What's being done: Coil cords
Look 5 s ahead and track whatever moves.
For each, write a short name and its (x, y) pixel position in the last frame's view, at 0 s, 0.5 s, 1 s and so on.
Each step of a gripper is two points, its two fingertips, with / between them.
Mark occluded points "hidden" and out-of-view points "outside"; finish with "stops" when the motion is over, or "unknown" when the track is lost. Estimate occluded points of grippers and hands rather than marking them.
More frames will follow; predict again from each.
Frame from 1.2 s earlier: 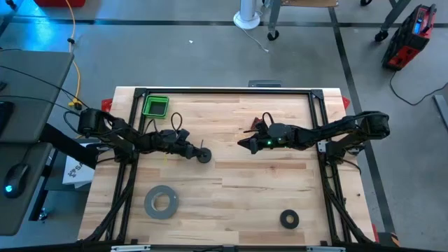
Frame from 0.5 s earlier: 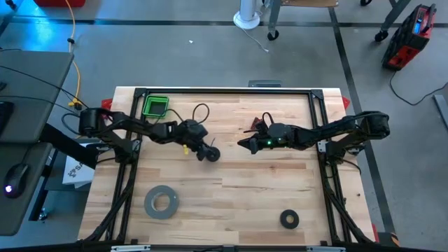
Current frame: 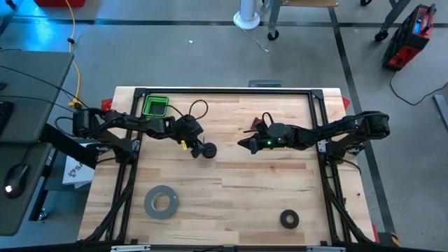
robot's left gripper: (202, 146)/(205, 151) (197, 135)/(200, 139) (189, 125)/(189, 125) (187, 141)/(187, 141) (185, 141)/(185, 141) (186, 144)/(186, 144) (185, 146)/(185, 146) (183, 145)/(183, 145) (177, 139)/(177, 139) (176, 143)/(176, 143) (176, 145)/(176, 145)
robot's right gripper: (237, 143)/(239, 141) (237, 140)/(239, 139) (258, 122)/(258, 122) (261, 136)/(261, 136) (261, 142)/(261, 142) (268, 140)/(268, 140) (271, 144)/(271, 144) (274, 146)/(274, 146) (281, 136)/(281, 136) (281, 140)/(281, 140) (281, 140)/(281, 140)

